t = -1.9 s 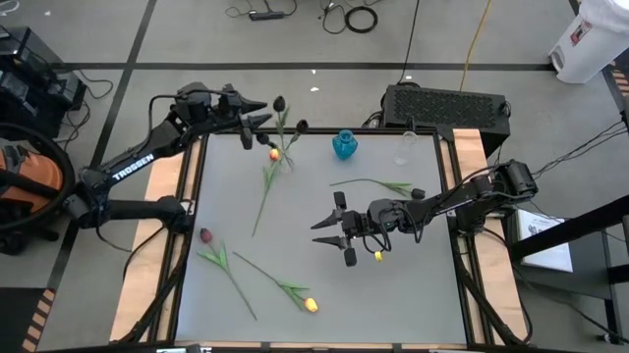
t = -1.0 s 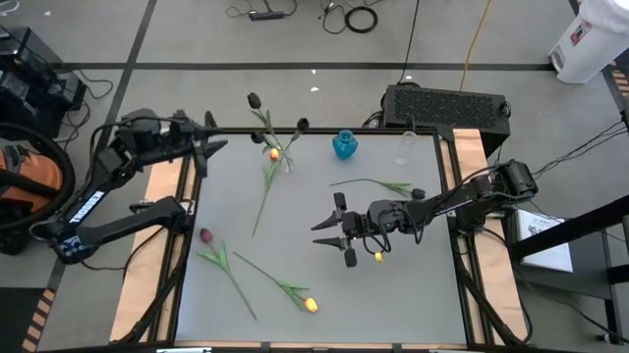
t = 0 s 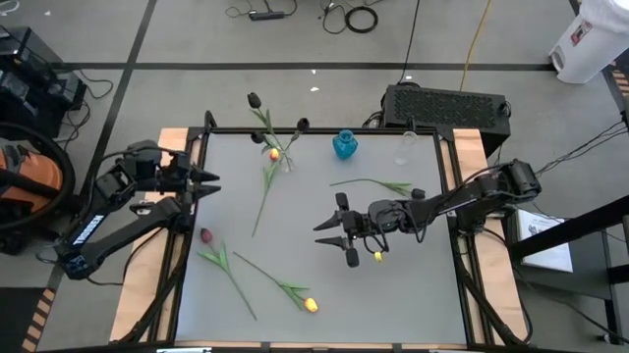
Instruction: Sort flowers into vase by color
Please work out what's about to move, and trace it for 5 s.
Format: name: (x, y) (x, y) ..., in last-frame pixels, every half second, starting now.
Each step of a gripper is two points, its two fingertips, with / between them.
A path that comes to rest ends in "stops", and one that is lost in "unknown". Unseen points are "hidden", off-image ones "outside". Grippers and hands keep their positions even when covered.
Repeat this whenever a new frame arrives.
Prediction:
robot's left gripper: (219, 179)/(220, 188) (231, 180)/(230, 189) (239, 187)/(237, 197) (243, 195)/(238, 206) (256, 204)/(251, 215) (268, 213)/(263, 224) (276, 218)/(274, 229) stops
robot's right gripper: (315, 240)/(314, 229) (338, 232)/(337, 222) (357, 220)/(359, 211) (375, 209)/(377, 200) (388, 194)/(391, 186) stops

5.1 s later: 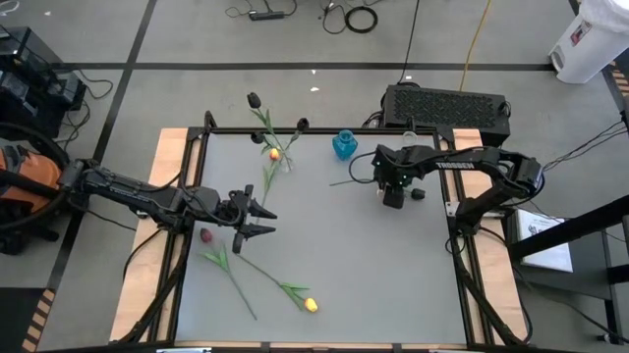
black tulip with curved stem: (385, 186) (385, 186) (385, 186) (385, 187) (386, 189) (387, 190) (380, 196) (369, 213) (374, 238) (374, 258) (359, 248)
robot's right gripper: (390, 191)/(392, 181) (386, 190)/(389, 181) (387, 192)/(390, 183) (390, 192)/(392, 185) (395, 191)/(395, 190) (396, 191)/(396, 191) (389, 195)/(389, 195) (375, 210)/(375, 210) (370, 238)/(370, 238) (372, 257)/(372, 257) (356, 248)/(356, 248)

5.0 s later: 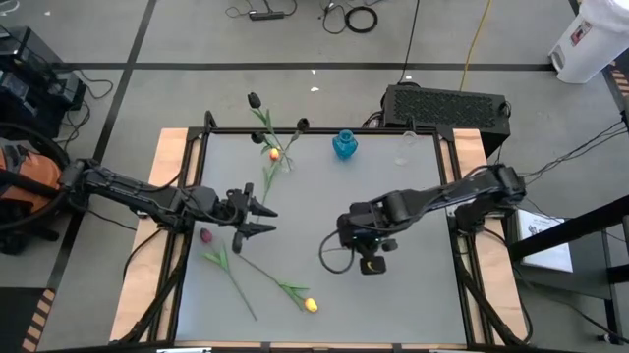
black tulip with curved stem: (359, 248) (343, 227) (341, 219) (340, 219) (339, 219) (339, 219) (339, 219) (337, 215) (334, 211) (327, 206) (304, 197)
robot's left gripper: (278, 216)/(276, 228) (290, 209)/(292, 220) (304, 213)/(307, 225) (308, 216)/(311, 228) (308, 217)/(311, 227) (309, 220)/(310, 224) (309, 222)/(309, 222) (306, 219)/(306, 220) (303, 215)/(303, 215) (291, 206)/(291, 206) (267, 200)/(268, 200)
robot's right gripper: (356, 248)/(356, 248) (350, 224)/(350, 224) (349, 218)/(349, 217) (343, 218)/(343, 218) (343, 218)/(343, 218) (343, 218)/(343, 218) (343, 218)/(343, 218) (343, 220)/(343, 216) (339, 217)/(339, 207) (337, 209)/(337, 196) (363, 208)/(361, 194)

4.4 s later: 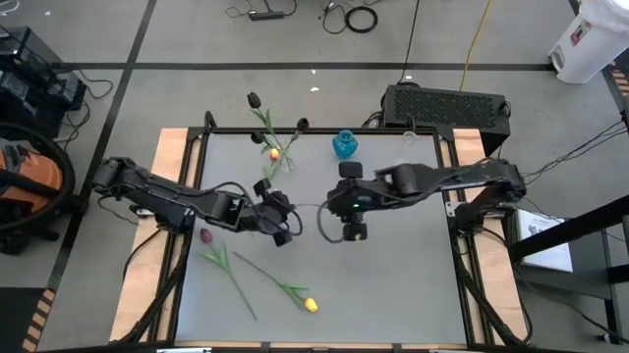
black tulip with curved stem: (331, 208) (309, 199) (286, 189) (264, 184) (251, 189) (248, 190) (251, 192) (258, 194) (268, 198) (275, 200) (276, 200)
robot's left gripper: (294, 207)/(294, 207) (273, 202)/(273, 202) (248, 191)/(248, 191) (226, 177)/(226, 177) (225, 187)/(226, 187) (227, 190)/(227, 190) (235, 190)/(235, 190) (241, 194)/(241, 194) (248, 198)/(248, 198) (253, 200)/(253, 200) (255, 201)/(255, 201)
robot's right gripper: (334, 210)/(334, 198) (357, 208)/(356, 195) (379, 207)/(378, 194) (377, 215)/(376, 202) (359, 219)/(358, 206) (338, 220)/(338, 207) (321, 211)/(322, 198) (291, 203)/(293, 190) (267, 199)/(268, 186) (265, 203)/(265, 190) (264, 197)/(264, 196)

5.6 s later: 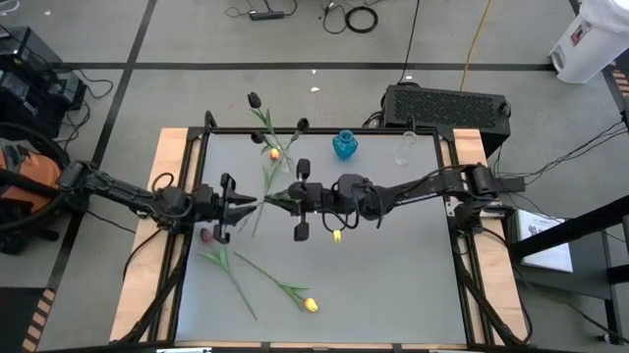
black tulip with curved stem: (271, 202) (302, 207) (297, 214) (294, 220) (294, 220) (294, 220) (293, 220) (293, 220) (294, 219) (293, 215) (277, 198)
robot's left gripper: (257, 201)/(256, 208) (259, 204)/(259, 213) (274, 211)/(273, 219) (287, 213)/(287, 221) (297, 217)/(297, 226) (299, 216)/(299, 225) (299, 216)/(299, 225) (299, 219)/(299, 220) (299, 218)/(299, 219) (298, 215)/(298, 216) (283, 200)/(283, 201)
robot's right gripper: (265, 197)/(265, 197) (295, 203)/(295, 203) (289, 214)/(289, 214) (287, 217)/(287, 217) (287, 217)/(287, 217) (287, 217)/(287, 217) (286, 215)/(286, 215) (286, 215)/(286, 215) (286, 216)/(286, 215) (289, 219)/(290, 209) (307, 220)/(308, 208)

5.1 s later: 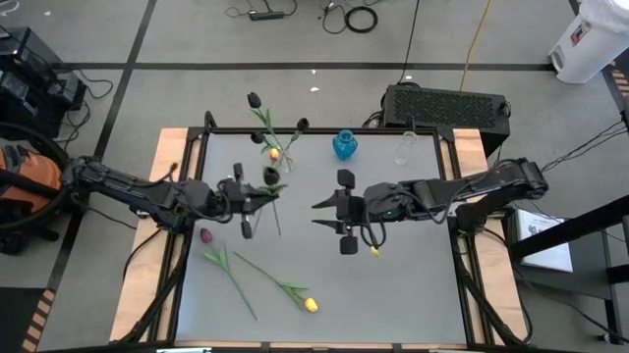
black tulip with curved stem: (273, 194) (248, 169) (222, 144) (201, 123) (217, 114) (239, 104) (256, 101) (269, 104) (272, 108) (273, 111) (274, 113)
robot's left gripper: (279, 195)/(279, 195) (242, 163)/(243, 163) (217, 133)/(217, 133) (212, 118)/(212, 118) (218, 110)/(219, 110) (244, 101)/(244, 101) (261, 101)/(261, 101) (272, 105)/(272, 105) stops
robot's right gripper: (313, 220)/(313, 208) (330, 235)/(329, 223) (335, 252)/(334, 241) (334, 260)/(333, 250) stops

